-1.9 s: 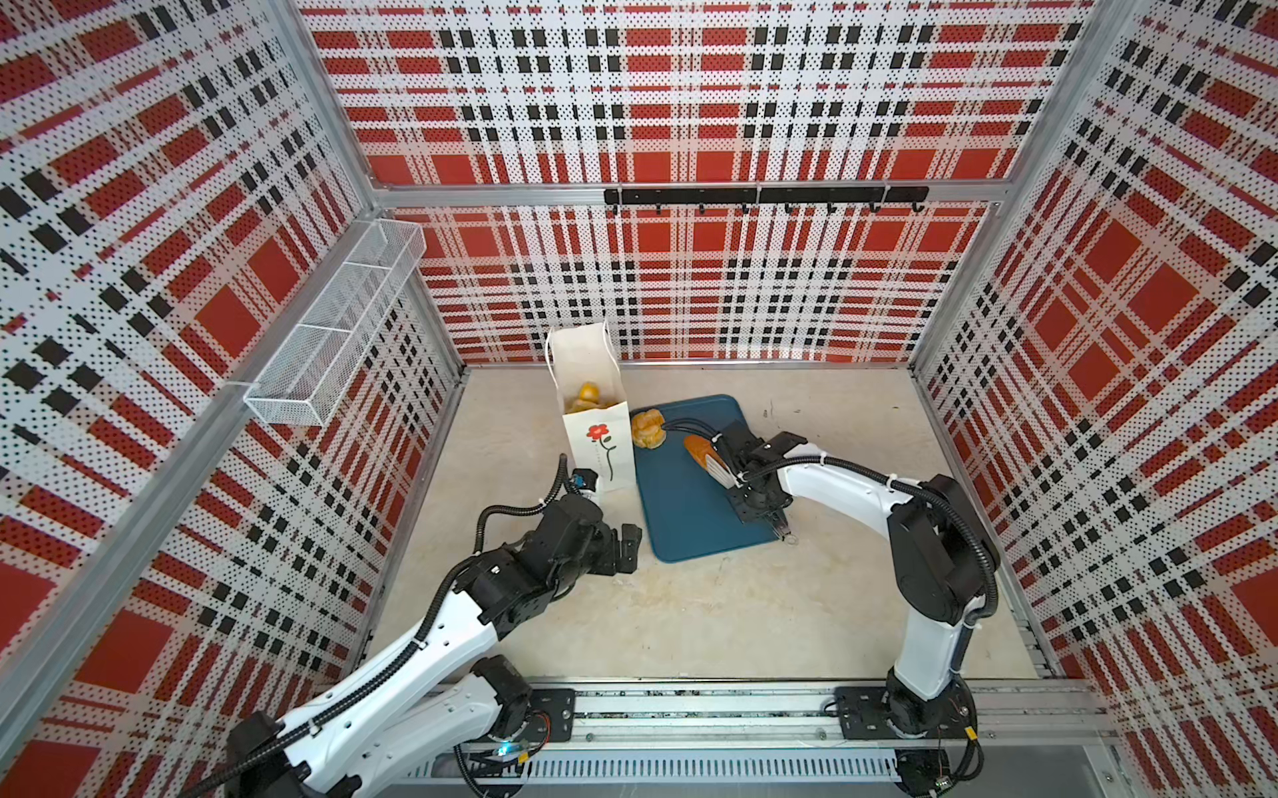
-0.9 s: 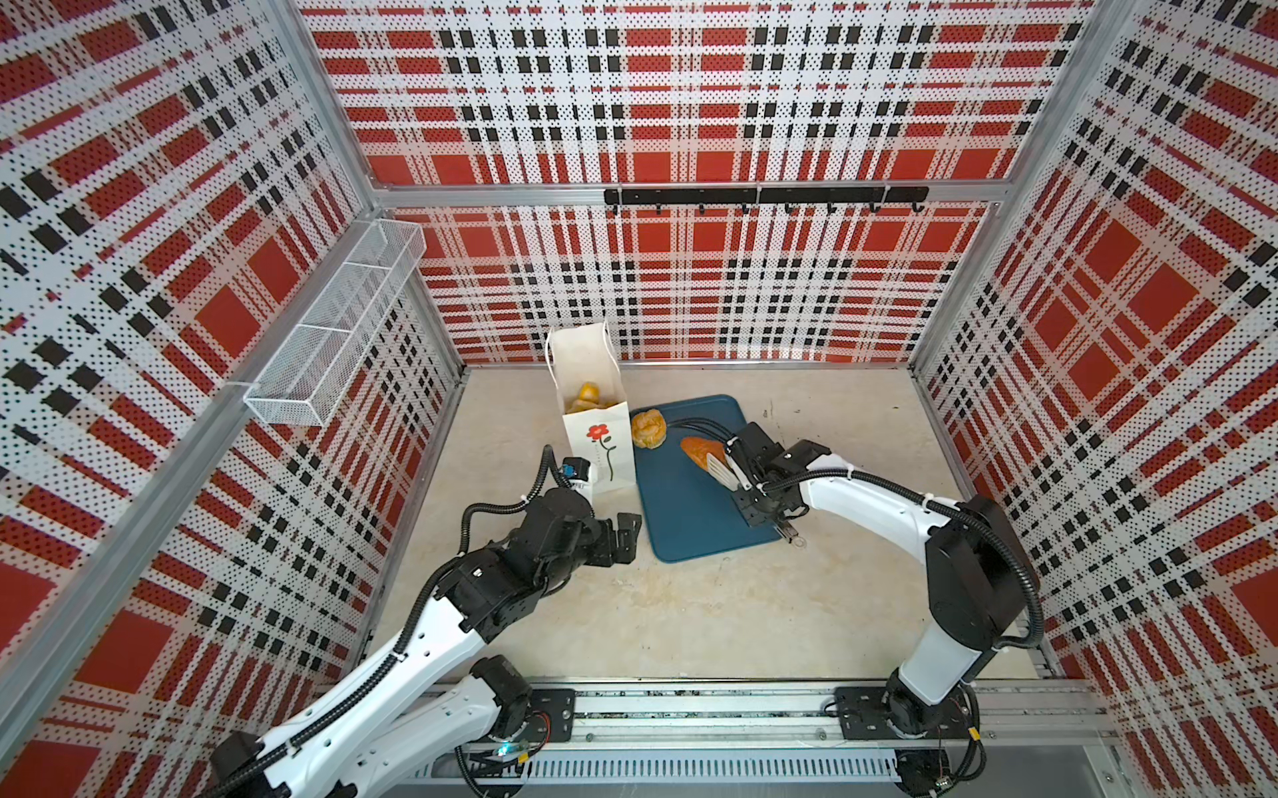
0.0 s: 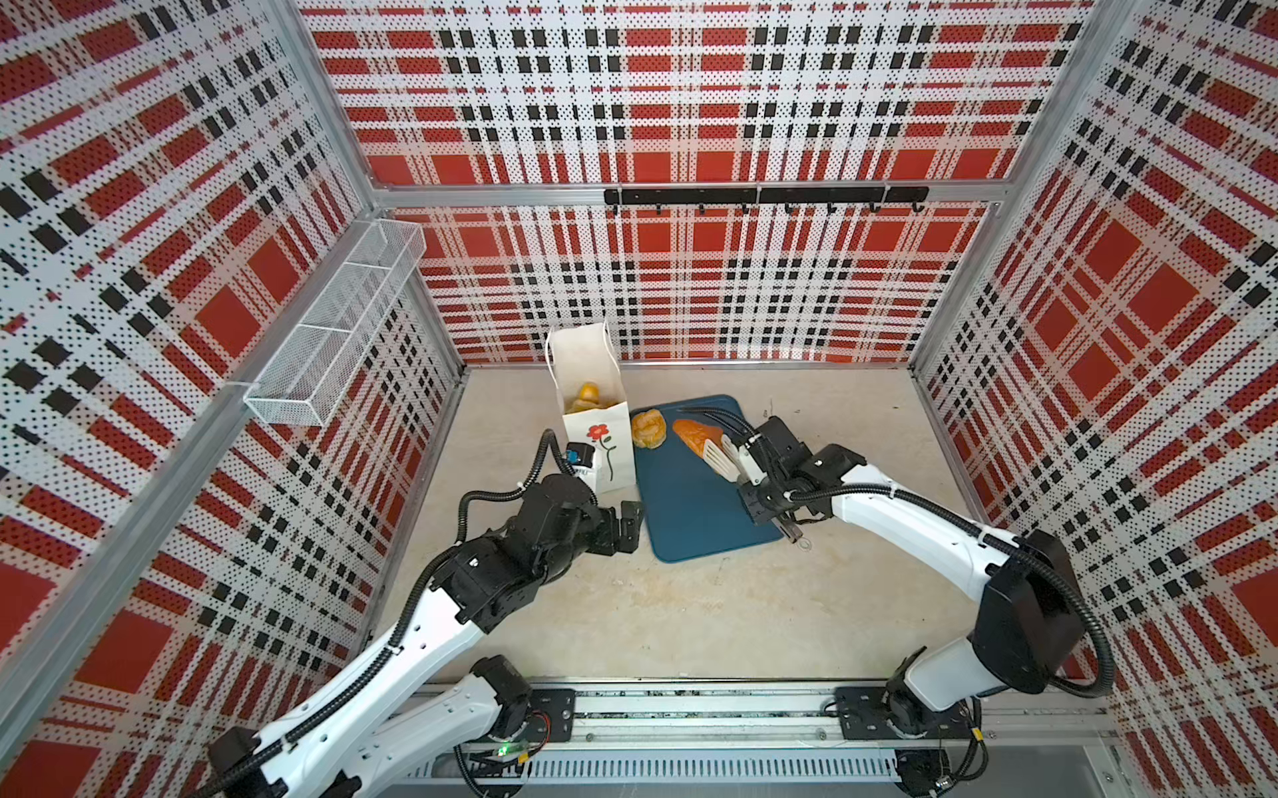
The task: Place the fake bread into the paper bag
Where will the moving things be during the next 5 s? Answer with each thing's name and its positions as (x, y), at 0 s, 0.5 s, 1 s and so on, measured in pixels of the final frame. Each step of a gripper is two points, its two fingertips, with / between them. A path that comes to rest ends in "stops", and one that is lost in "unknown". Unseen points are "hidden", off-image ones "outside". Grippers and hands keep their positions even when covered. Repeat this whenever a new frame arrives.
long orange bread: (699, 437) (693, 429) (682, 412) (659, 394) (622, 375) (584, 377) (573, 368) (583, 361) (585, 366) (590, 402) (592, 404)
white-tipped metal tongs: (751, 491) (749, 487) (743, 475) (730, 465) (703, 451) (668, 446) (653, 434) (657, 429) (657, 425) (665, 423) (702, 433)
robot's left gripper: (590, 501)/(643, 507) (579, 493)/(632, 498) (565, 486)/(618, 489) (546, 478)/(599, 478) (528, 477)/(582, 471) (524, 482)/(576, 475) (524, 487)/(576, 479) (522, 489)/(574, 481) (522, 491)/(574, 483) stops
robot's right gripper: (747, 503)/(760, 496) (743, 500)/(757, 493) (735, 486)/(749, 479) (717, 475)/(731, 467) (683, 462)/(697, 452) (649, 464)/(662, 454) (635, 451)/(649, 443) (640, 442)/(654, 435) (637, 440)/(653, 432) (635, 438)/(658, 427) (679, 441)/(703, 430)

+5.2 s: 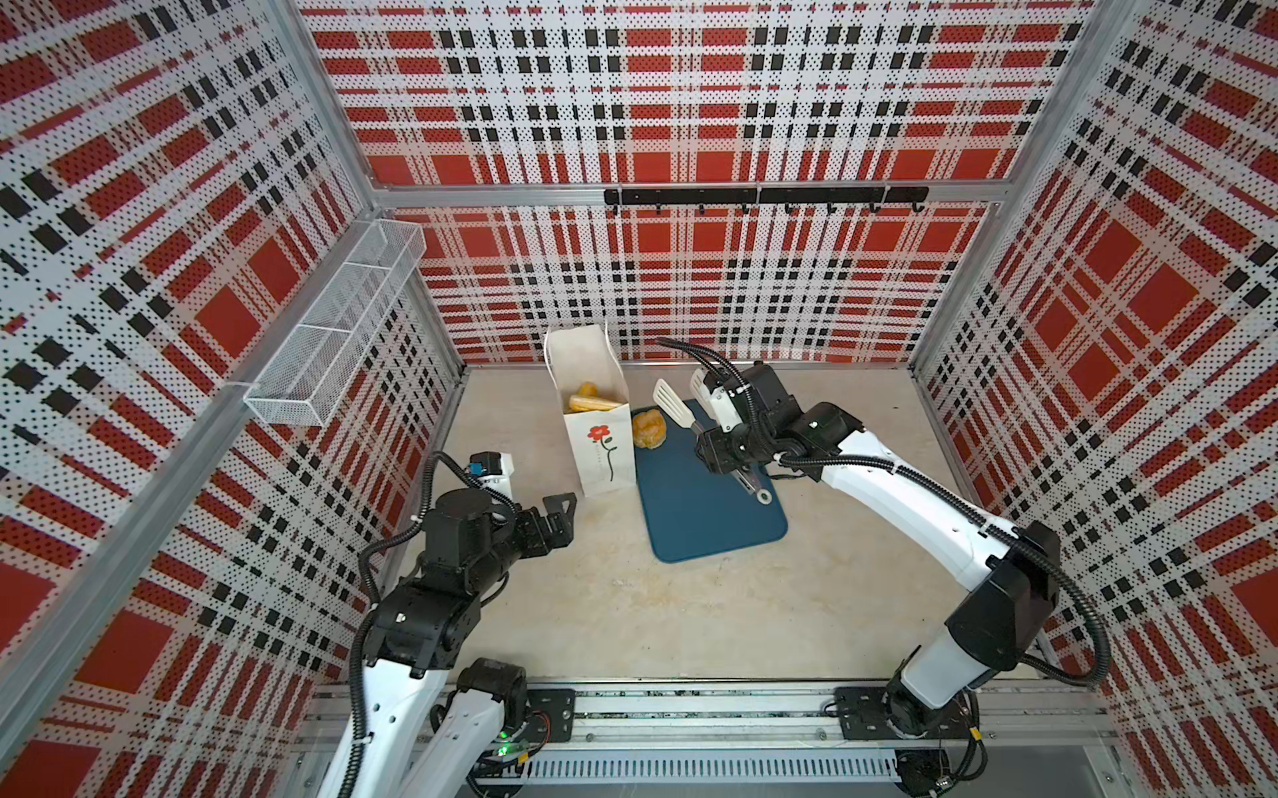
round golden bread: (647, 427) (647, 427) (647, 427) (647, 427) (647, 427) (647, 427) (646, 428) (659, 439) (681, 457) (683, 448) (658, 422)
white-tipped metal tongs: (717, 437) (717, 465) (718, 475) (715, 475) (709, 469) (698, 459) (692, 456) (711, 471) (733, 491) (734, 490) (713, 471)
robot's left gripper: (522, 508)/(573, 498) (527, 522)/(576, 511) (548, 539)/(597, 529) (552, 539)/(601, 528) (555, 540)/(603, 529) (555, 540)/(604, 528) (555, 540)/(604, 528) (555, 539)/(603, 528) (558, 540)/(607, 530) stops
robot's right gripper: (697, 452)/(721, 442) (702, 480)/(726, 468) (707, 493)/(730, 480) (712, 497)/(734, 481) (701, 484)/(722, 466) (690, 474)/(709, 455) (689, 470)/(701, 454) (707, 484)/(718, 472) (727, 503)/(739, 492) (727, 506)/(740, 495) (713, 496)/(727, 484)

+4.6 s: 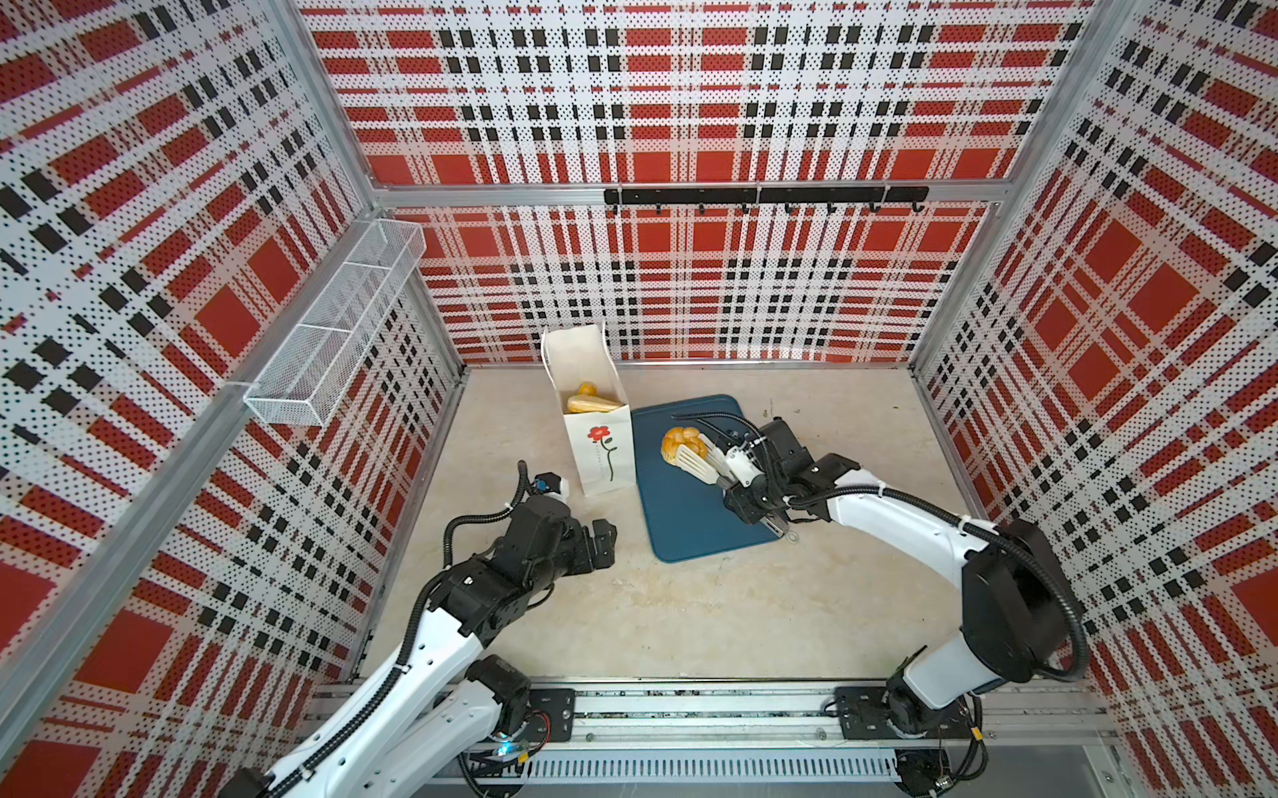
round golden bread: (683, 445) (651, 416) (619, 387) (603, 379) (589, 375) (594, 377) (603, 385) stops
white-tipped metal tongs: (733, 489) (708, 466) (684, 444) (665, 433) (647, 424) (651, 422) (678, 428) (763, 443) (826, 475) (815, 485) (813, 491)
robot's left gripper: (565, 539)/(614, 532) (566, 536)/(616, 529) (564, 535)/(614, 527) (560, 533)/(611, 524) (559, 533)/(610, 524) (558, 532)/(608, 523) (547, 533)/(597, 521) (537, 532)/(587, 517) (517, 532)/(567, 511) (495, 534)/(542, 505) (476, 526)/(522, 494)
robot's right gripper: (725, 504)/(738, 493) (708, 494)/(721, 481) (668, 458)/(682, 444) (640, 444)/(656, 432) (634, 437)/(652, 424) (633, 436)/(658, 417) (662, 447)/(689, 426) (758, 464)/(790, 449) (817, 492)/(849, 489) (800, 498)/(838, 497) (803, 491)/(849, 487)

